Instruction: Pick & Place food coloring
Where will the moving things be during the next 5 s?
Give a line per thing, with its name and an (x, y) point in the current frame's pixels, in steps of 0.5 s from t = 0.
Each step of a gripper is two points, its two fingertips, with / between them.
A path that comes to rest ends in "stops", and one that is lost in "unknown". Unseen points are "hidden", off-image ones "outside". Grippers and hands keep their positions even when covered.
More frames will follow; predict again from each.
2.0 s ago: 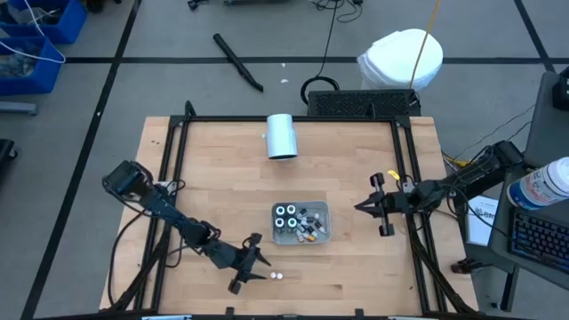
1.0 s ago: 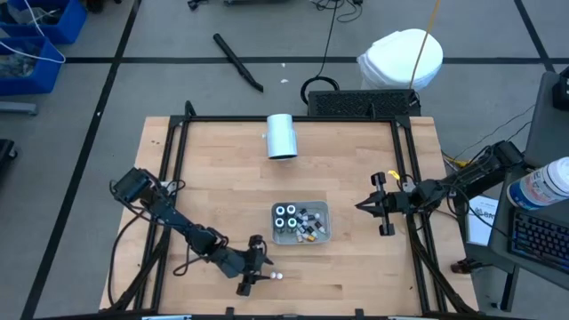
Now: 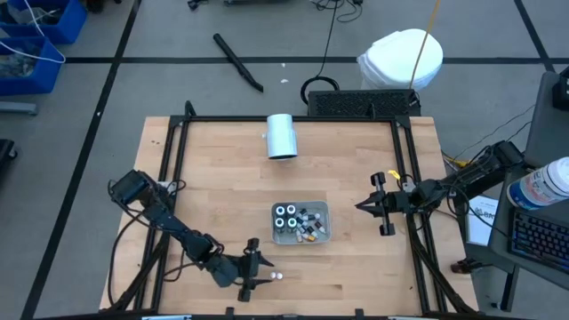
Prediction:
red food coloring bottle: (273, 276) (273, 277) (274, 279) (274, 279) (274, 279) (274, 279) (271, 282) (275, 281) (300, 285) (349, 281) (350, 282)
yellow food coloring bottle: (279, 276) (279, 276) (279, 276) (279, 276) (281, 275) (290, 272) (304, 266) stops
robot's left gripper: (275, 267)/(273, 281) (274, 270)/(273, 284) (277, 272)/(276, 286) (276, 271)/(275, 285) (276, 273)/(276, 282) (275, 278)/(275, 282) (274, 281)/(274, 284) (268, 282)/(267, 285) (257, 274)/(256, 275) (255, 257)/(255, 257) (253, 242)/(253, 245)

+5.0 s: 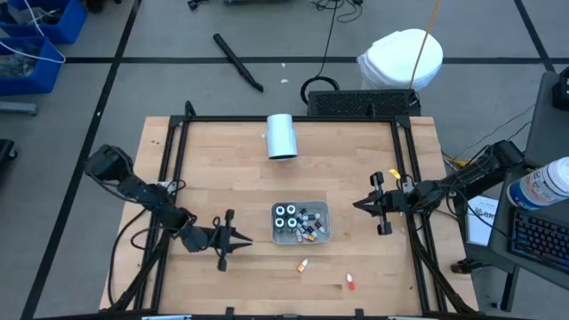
red food coloring bottle: (350, 282) (351, 282) (351, 282) (351, 283) (351, 283) (351, 283) (351, 283) (351, 283) (351, 283) (342, 281) (333, 280)
robot's left gripper: (253, 242)/(253, 245) (255, 241)/(255, 244) (255, 241)/(255, 244) (255, 241)/(255, 244) (257, 241)/(256, 244) (257, 238)/(257, 242) (257, 238)/(257, 242) (257, 238)/(257, 242) (257, 238)/(257, 242) (258, 238)/(257, 242) (255, 254)/(253, 258)
robot's right gripper: (353, 204)/(353, 204) (353, 205)/(353, 205) (349, 213)/(349, 213) (346, 243)/(346, 243) (361, 271)/(361, 271) (362, 278)/(359, 270) (357, 287)/(352, 277) (353, 287)/(348, 278) (351, 287)/(349, 282) (346, 291)/(343, 287) (330, 280)/(328, 278)

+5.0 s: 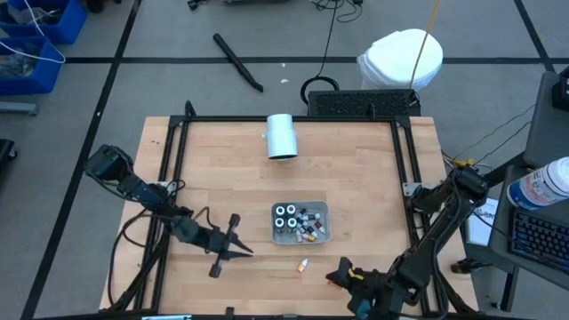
red food coloring bottle: (333, 280) (304, 261) (294, 254) (288, 248) (282, 243) (279, 227) (276, 225) (275, 228) (275, 228) (276, 228) (279, 238)
robot's left gripper: (255, 254)/(253, 258) (261, 251)/(260, 254) (277, 231)/(278, 238) (277, 221)/(282, 238) (276, 224)/(281, 241) (267, 237)/(271, 254) (272, 222)/(278, 239) (273, 217)/(280, 233) (277, 218)/(281, 228) (278, 222)/(280, 228) (279, 235)/(280, 240)
robot's right gripper: (330, 280)/(328, 278) (301, 265)/(300, 266) (286, 244)/(284, 244) (282, 236)/(281, 236) (280, 233)/(279, 233) (278, 224)/(278, 223) (274, 224)/(274, 223) (273, 226)/(273, 224) (273, 225)/(272, 223) (273, 225)/(272, 224) (278, 237)/(277, 235)

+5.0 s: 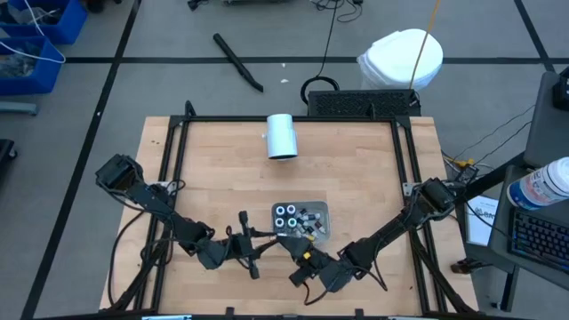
red food coloring bottle: (279, 238) (275, 246) (276, 255) (273, 252) (276, 245) (278, 242) (281, 237) (284, 233) (286, 230) (291, 229) (297, 221)
robot's left gripper: (279, 235)/(280, 240) (276, 244)/(276, 250) (276, 253)/(276, 259) (275, 252)/(275, 257) (278, 242)/(278, 247) (279, 239)/(280, 244) (285, 230)/(285, 235) (287, 226)/(288, 231) (287, 226)/(288, 231) (284, 229)/(285, 240) (270, 246)/(271, 263)
robot's right gripper: (278, 237)/(277, 235) (297, 257)/(297, 252) (305, 257)/(303, 250) (292, 244)/(291, 234) (287, 239)/(286, 229) (286, 237)/(284, 226) (286, 237)/(284, 226) (285, 234)/(284, 225) (284, 231)/(284, 228) (285, 232)/(284, 229) (304, 220)/(304, 216)

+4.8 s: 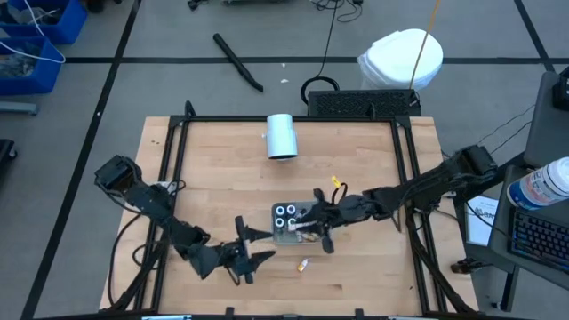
red food coloring bottle: (297, 226) (296, 213) hidden hidden hidden hidden hidden hidden hidden hidden hidden
robot's left gripper: (275, 235)/(277, 251) (267, 252)/(268, 268) (267, 250)/(267, 267) (267, 250)/(267, 266) (267, 249)/(268, 265) stops
robot's right gripper: (294, 228)/(293, 225) (314, 207)/(314, 203) (315, 223)/(314, 220) (317, 230)/(316, 226) (316, 230)/(316, 227) (315, 226)/(315, 223) (321, 225)/(321, 222) (319, 223)/(319, 219) (317, 228)/(317, 224) (316, 223)/(315, 219) (320, 222)/(319, 219)

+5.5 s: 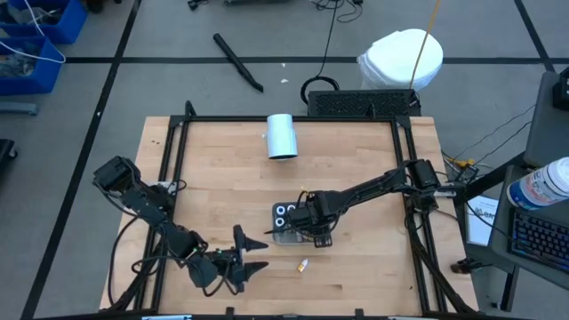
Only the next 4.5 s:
robot's left gripper: (270, 246)/(269, 263) (270, 247)/(269, 264) (276, 247)/(274, 265) (287, 259)/(281, 277) (290, 263)/(284, 280) (284, 265)/(278, 282) stops
robot's right gripper: (319, 225)/(318, 217) (319, 222)/(318, 211) (319, 245)/(319, 244) (324, 234)/(324, 234) (312, 260)/(312, 260) (307, 272)/(305, 268) (309, 272)/(302, 263) (307, 269)/(300, 261) stops

